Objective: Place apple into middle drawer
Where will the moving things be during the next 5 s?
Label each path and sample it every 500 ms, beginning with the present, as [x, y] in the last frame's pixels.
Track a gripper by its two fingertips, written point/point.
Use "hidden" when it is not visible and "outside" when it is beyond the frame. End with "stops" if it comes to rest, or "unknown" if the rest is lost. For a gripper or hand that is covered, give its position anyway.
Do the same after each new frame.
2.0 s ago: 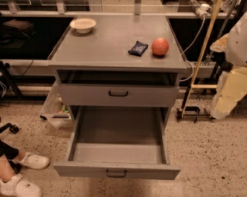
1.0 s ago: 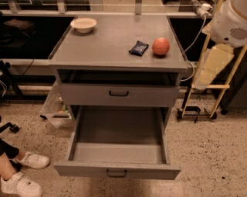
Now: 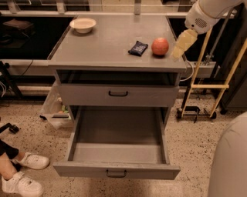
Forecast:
red apple: [160, 47] [160, 47] [160, 47] [160, 47] [160, 47] [160, 47] [160, 47] [160, 47] [161, 48] [168, 45] [185, 34]
robot gripper with yellow fingers: [173, 60]/[186, 23] [170, 60]/[184, 24] [155, 52]/[173, 25] [144, 45]/[166, 25] [146, 47]/[167, 27] [147, 50]/[168, 30] [149, 54]/[167, 34] [150, 53]/[158, 41] [152, 53]/[159, 43] [159, 50]/[165, 40] [174, 39]/[181, 29]

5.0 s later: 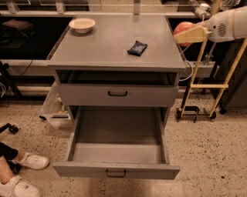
red apple: [185, 34] [188, 38] [189, 32] [191, 18] [189, 22] [181, 41] [169, 77] [156, 113] [146, 146] [144, 152] [142, 150]
robot gripper with yellow fingers: [174, 39]/[181, 29] [177, 44]/[185, 32] [176, 40]/[186, 24] [175, 33]/[191, 5] [173, 37]/[190, 7] [166, 55]/[183, 26] [156, 89]/[173, 64] [145, 123]/[159, 102] [138, 156]/[149, 136] [137, 162]/[147, 143] [134, 159]/[145, 141]

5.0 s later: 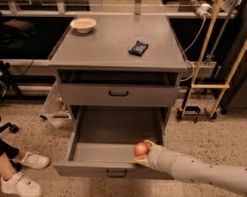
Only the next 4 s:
red apple: [142, 150] [132, 147] [126, 146] [123, 146] [123, 146] [129, 151] stops
robot gripper with yellow fingers: [134, 159]/[145, 141] [125, 155]/[135, 139] [119, 154]/[129, 138] [116, 155]/[126, 139] [116, 155]/[126, 139] [115, 161]/[135, 131] [119, 162]/[140, 130] [123, 162]/[156, 132] [121, 161]/[166, 130]

